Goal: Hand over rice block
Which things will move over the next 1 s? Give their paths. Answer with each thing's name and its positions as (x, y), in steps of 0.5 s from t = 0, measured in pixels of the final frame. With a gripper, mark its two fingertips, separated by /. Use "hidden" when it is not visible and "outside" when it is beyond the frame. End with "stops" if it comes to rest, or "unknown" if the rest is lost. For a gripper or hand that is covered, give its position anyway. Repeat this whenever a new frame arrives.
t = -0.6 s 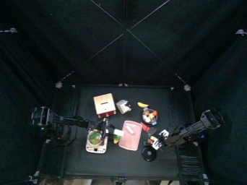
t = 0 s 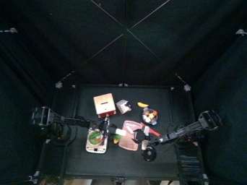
robot's right gripper: (131, 139)/(132, 131) (127, 138)/(128, 129) (125, 136)/(127, 128)

